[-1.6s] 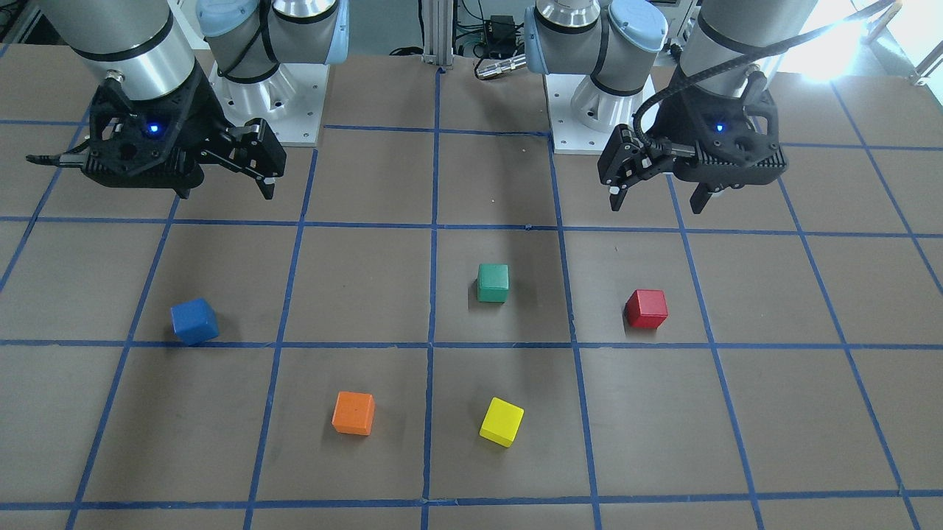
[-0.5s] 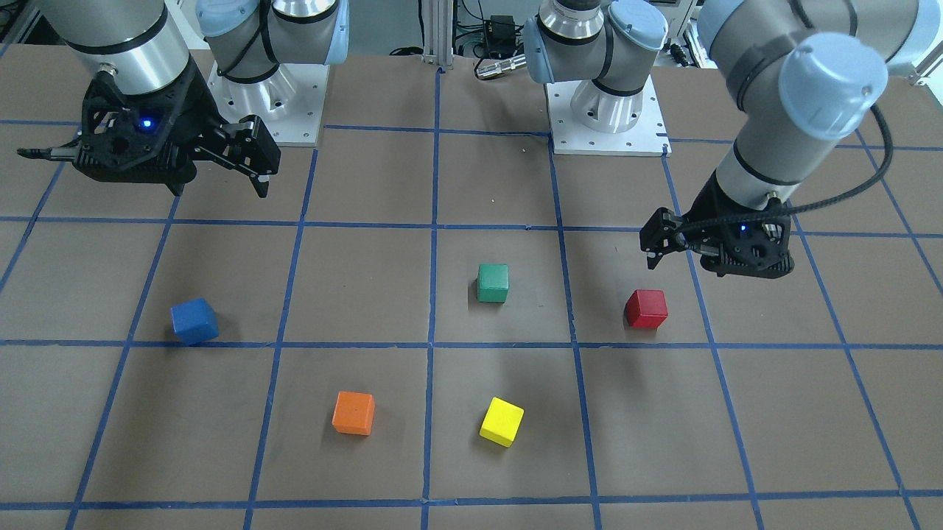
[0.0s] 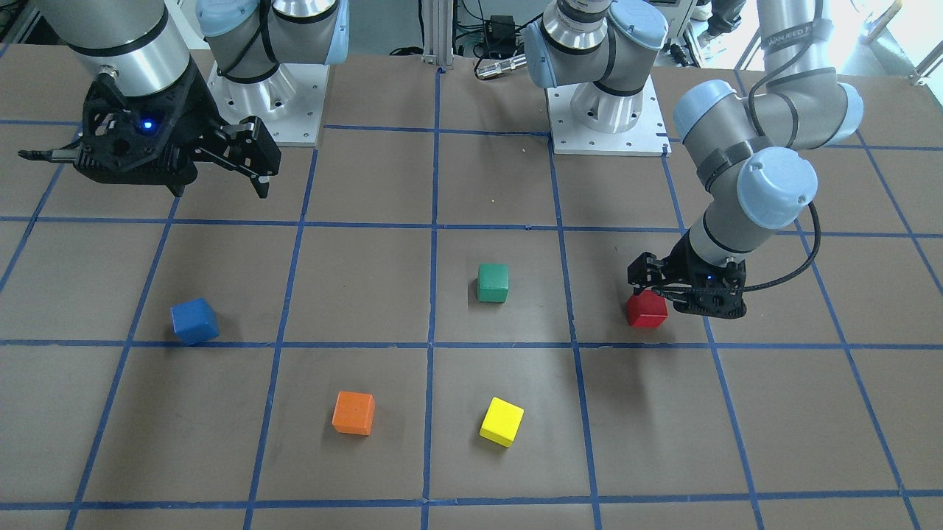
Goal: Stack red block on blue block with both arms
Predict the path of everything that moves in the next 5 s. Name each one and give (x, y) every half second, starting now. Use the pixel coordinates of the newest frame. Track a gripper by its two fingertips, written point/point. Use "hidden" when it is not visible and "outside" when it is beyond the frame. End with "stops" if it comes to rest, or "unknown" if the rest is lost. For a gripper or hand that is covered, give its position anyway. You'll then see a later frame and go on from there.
red block: (645, 309) (627, 316) (608, 322) (590, 328) (460, 306) (422, 308) (394, 313) stops
robot's left gripper: (690, 297)/(638, 290) (674, 304)/(627, 299) (683, 310)/(653, 308) (612, 319)/(578, 317) (477, 299)/(445, 294) (424, 304)/(393, 298) (412, 310)/(382, 306) (430, 302)/(378, 295) (531, 292)/(469, 286) (635, 241)/(566, 235) (663, 202)/(595, 196)
robot's right gripper: (264, 193)/(187, 192) (264, 193)/(186, 191) (263, 192)/(186, 191) (264, 191)/(187, 190) (264, 192)/(187, 190) (263, 192)/(187, 190) (261, 192)/(184, 190) (264, 191)/(187, 189) (307, 203)/(236, 200) (382, 254)/(321, 255) (416, 281)/(360, 282)

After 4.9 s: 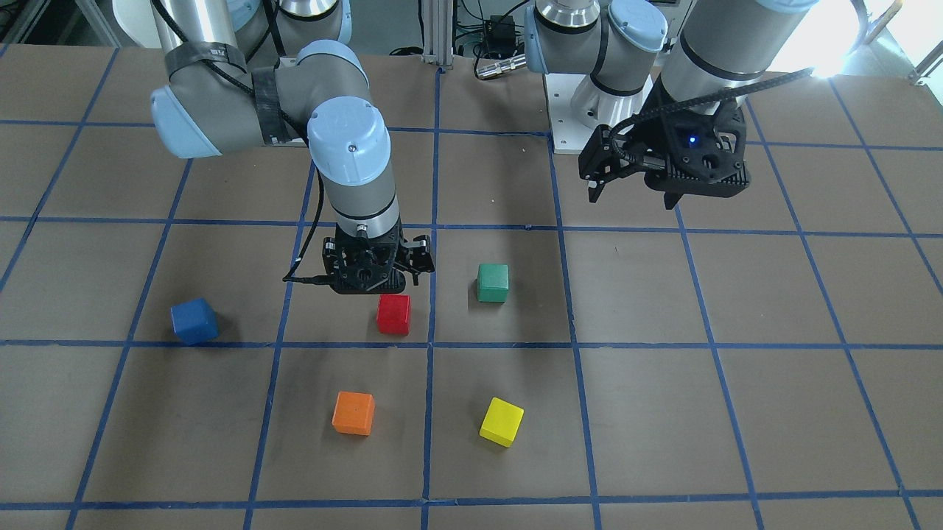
red block: (393, 314) (393, 314) (393, 314) (364, 309) (323, 303) (265, 303) (207, 302) (175, 303) stops
robot's right gripper: (413, 279)/(357, 280) (426, 302)/(372, 300) (426, 317)/(377, 311) (405, 312)/(375, 309) (333, 296)/(299, 295) (230, 285)/(193, 290) (194, 288)/(158, 296) (198, 297)/(164, 306) stops

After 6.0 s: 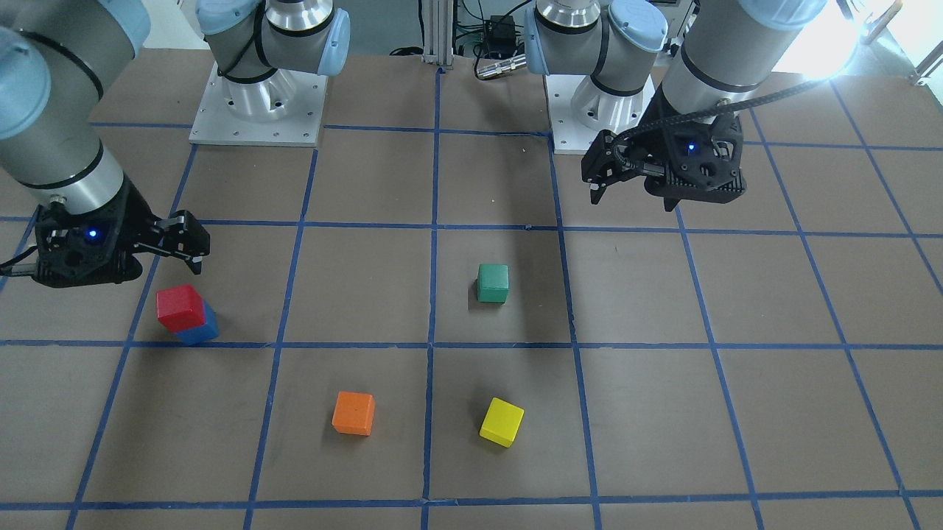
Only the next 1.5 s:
robot's right gripper: (193, 273)/(122, 281) (242, 214)/(164, 217) (262, 216)/(184, 216) (262, 218)/(185, 218)

